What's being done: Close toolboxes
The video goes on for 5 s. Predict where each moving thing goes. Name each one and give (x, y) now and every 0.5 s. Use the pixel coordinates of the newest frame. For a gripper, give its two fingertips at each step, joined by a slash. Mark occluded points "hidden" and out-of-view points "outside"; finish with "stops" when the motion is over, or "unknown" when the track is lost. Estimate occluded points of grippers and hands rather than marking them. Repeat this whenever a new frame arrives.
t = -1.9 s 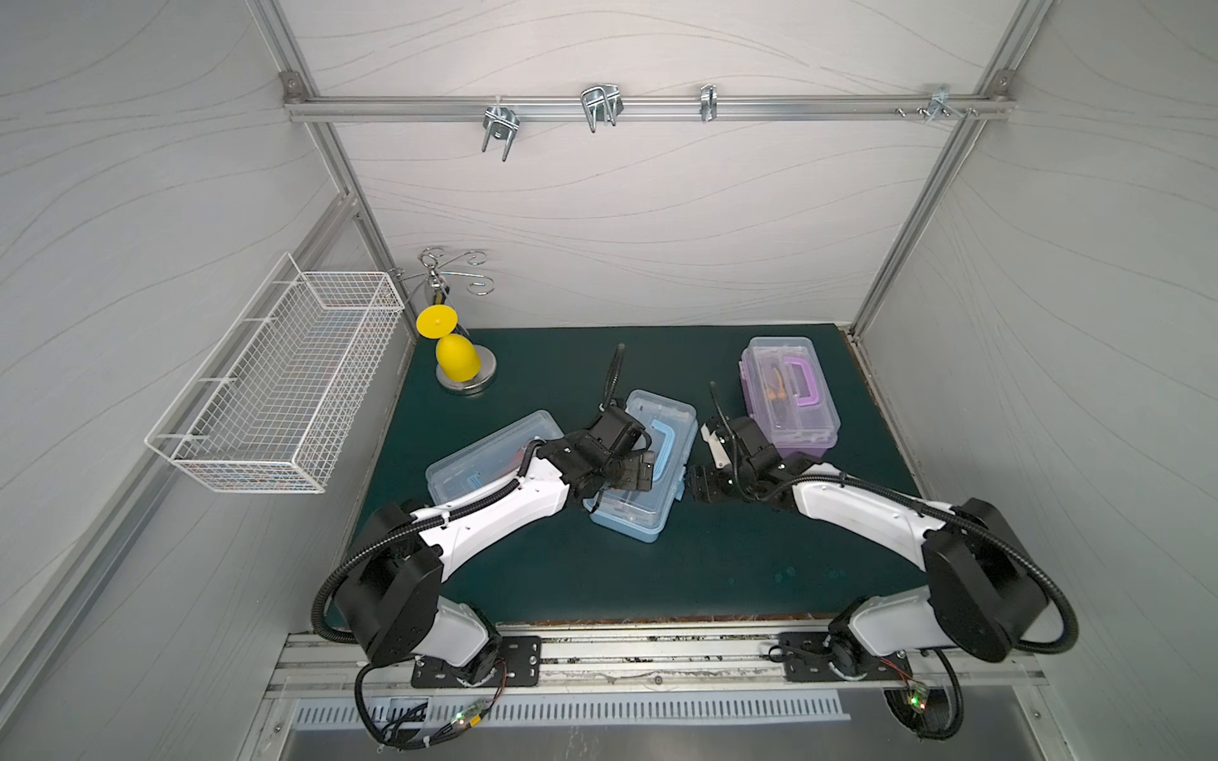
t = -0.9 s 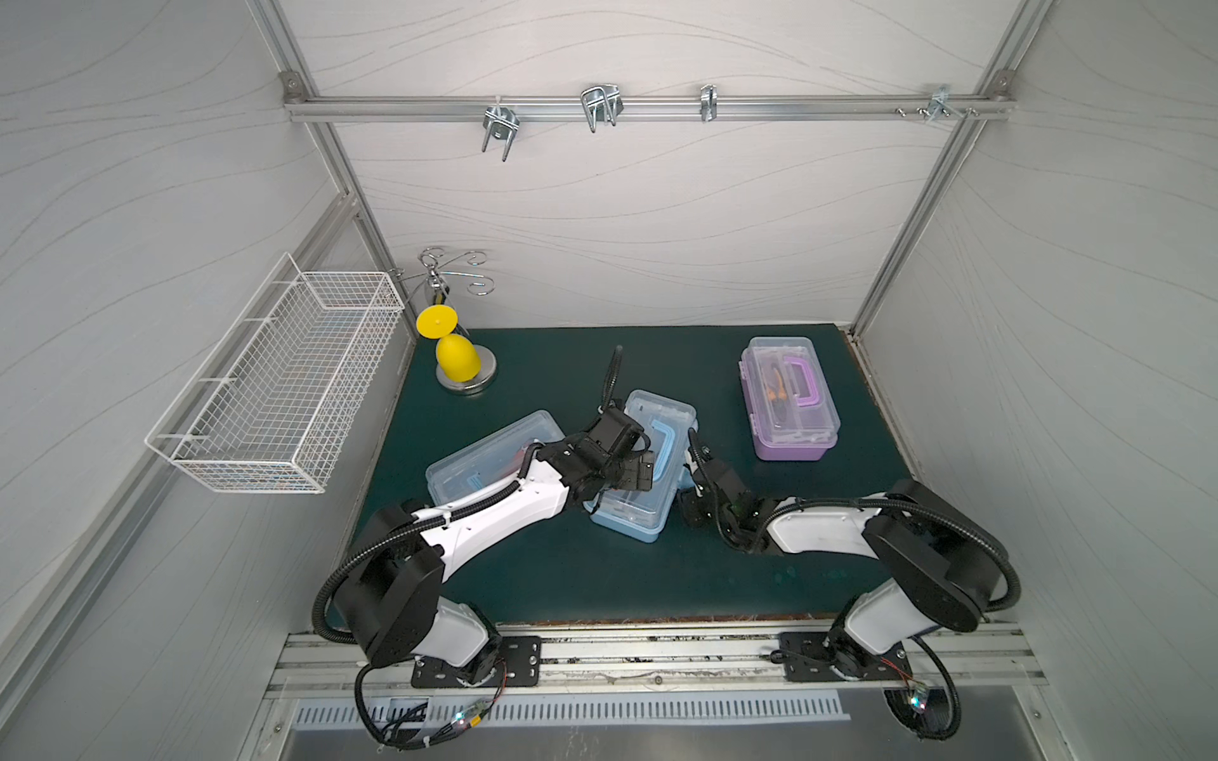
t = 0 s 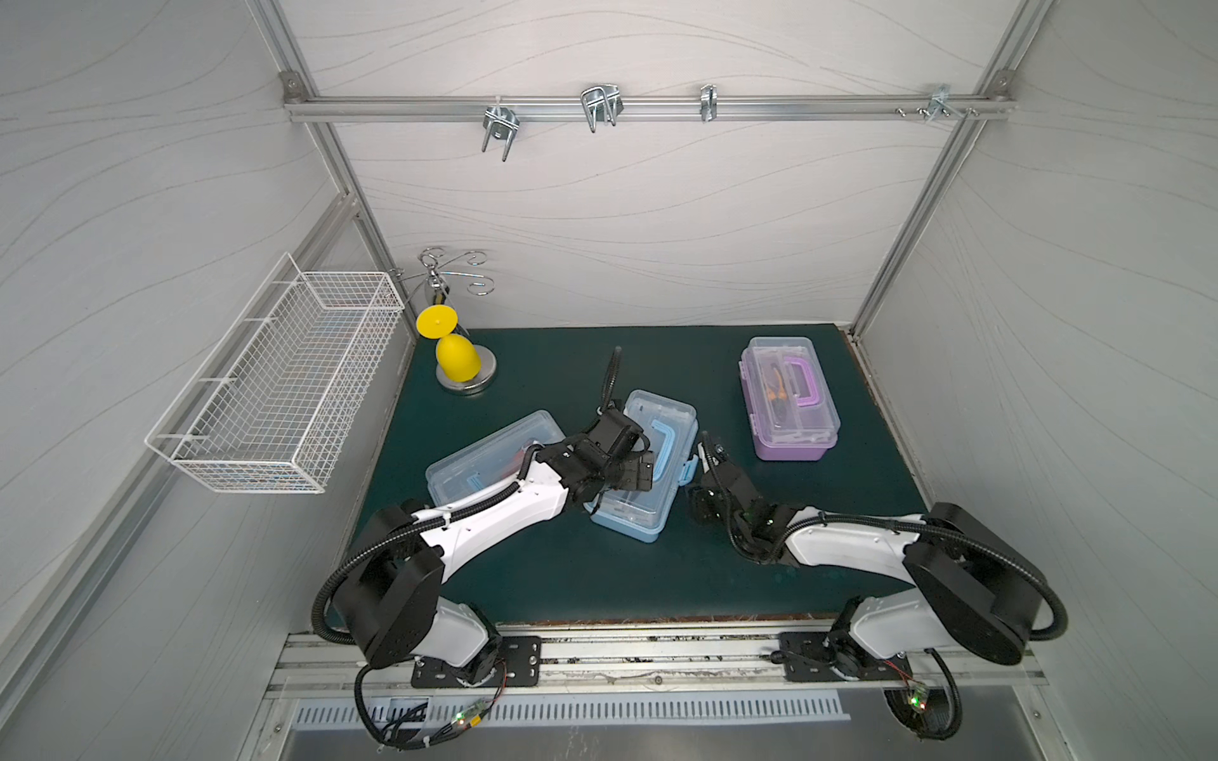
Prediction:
robot's right gripper: (687, 486)/(717, 479) (695, 473)/(727, 467) (687, 479)/(713, 480) (685, 473)/(703, 479) (685, 469)/(700, 475) (687, 467)/(701, 472) (681, 460)/(694, 466) (685, 468)/(696, 473) (681, 468)/(689, 471) stops

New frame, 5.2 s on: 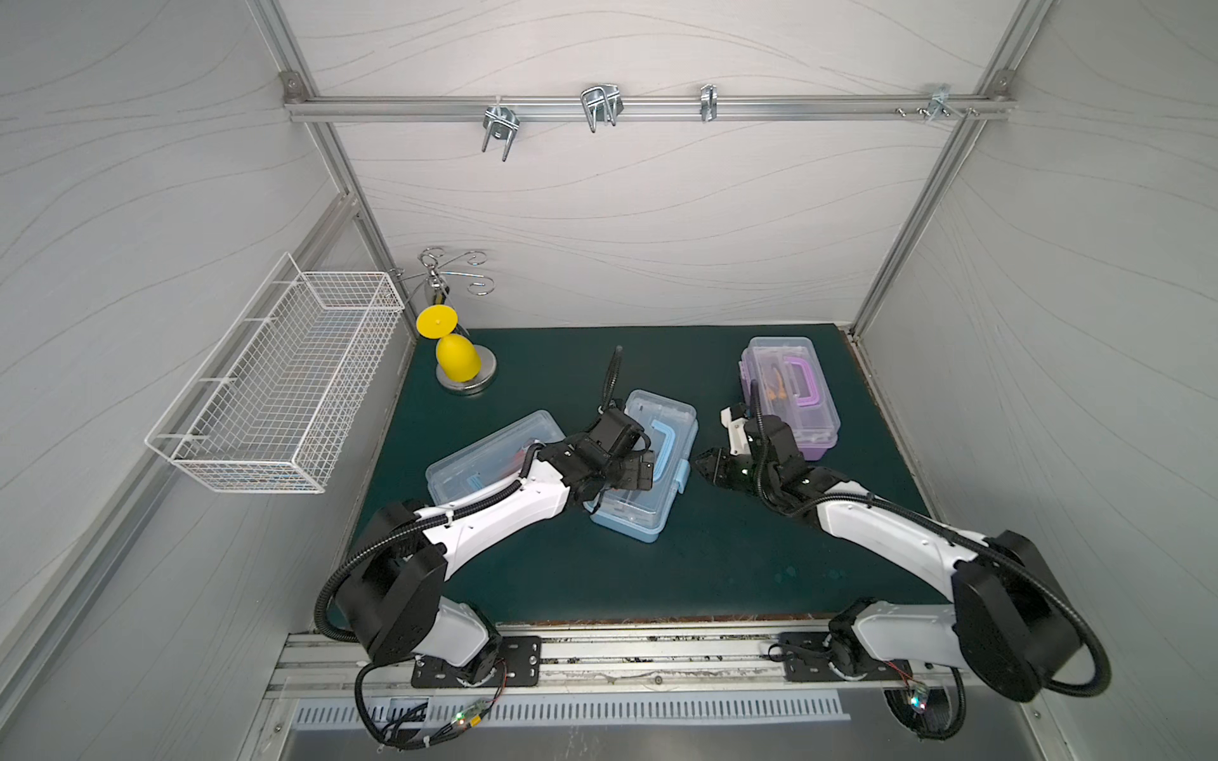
blue toolbox with clear lid: (500, 472) (500, 472) (500, 472) (500, 472) (500, 472) (500, 472) (499, 481) (504, 479) (529, 453) (551, 437) (572, 421)
robot's left gripper: (603, 461)/(649, 468) (604, 461)/(649, 467) (605, 460)/(651, 466) (607, 459)/(652, 465) (608, 456)/(653, 464) (569, 462)/(619, 472) (515, 477)/(566, 477) (530, 454)/(578, 455) (558, 420)/(603, 423) (596, 392)/(639, 393) (600, 388)/(643, 390)
robot's right gripper: (691, 461)/(699, 463) (701, 484)/(708, 485) (679, 487)/(686, 487) (681, 487)/(695, 488) (679, 514)/(709, 505) (663, 538)/(703, 522) (651, 522)/(694, 507) (660, 502)/(704, 492) (671, 478)/(715, 474) (686, 471)/(730, 468) (713, 474)/(758, 474)

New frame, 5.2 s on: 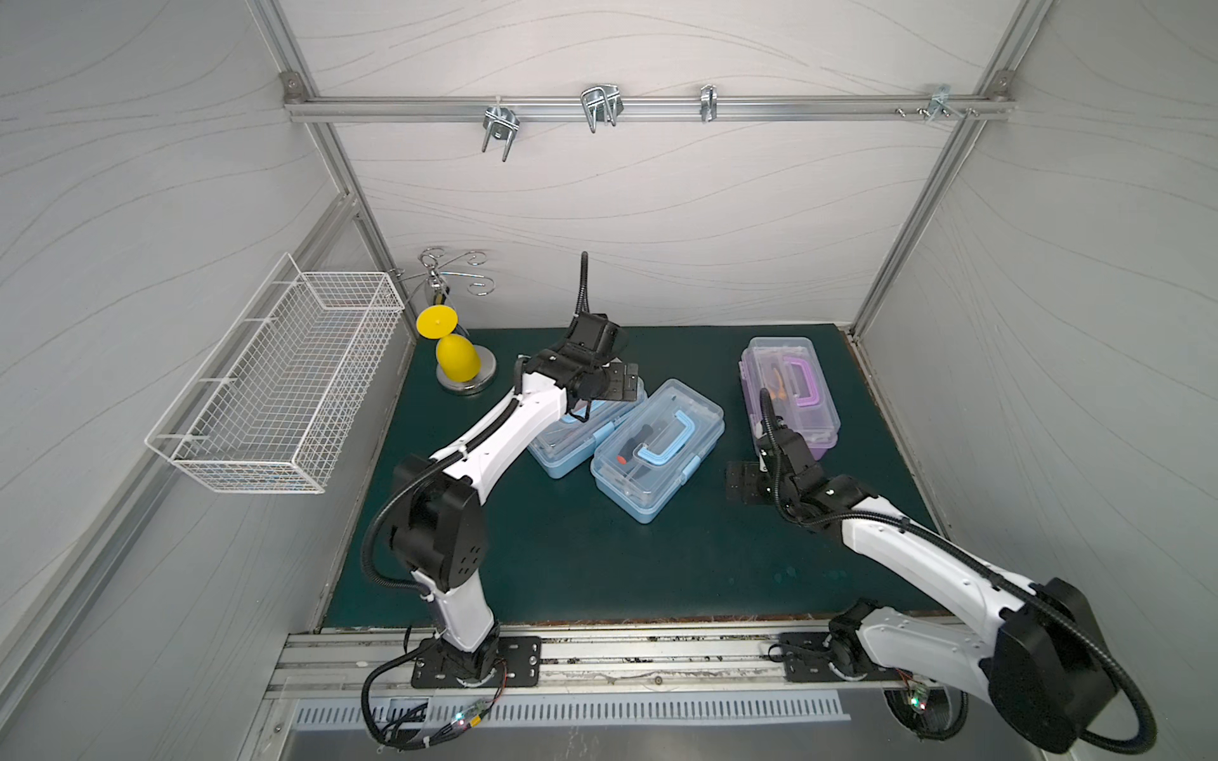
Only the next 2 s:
robot's left gripper: (586, 378)/(631, 381) (528, 446)/(579, 445) (475, 485)/(526, 476) (444, 477)/(493, 462) (459, 453)/(505, 442)
robot's right gripper: (727, 473)/(773, 475) (761, 460)/(810, 464) (776, 456)/(824, 458) (787, 442)/(833, 448) (774, 437)/(817, 440)

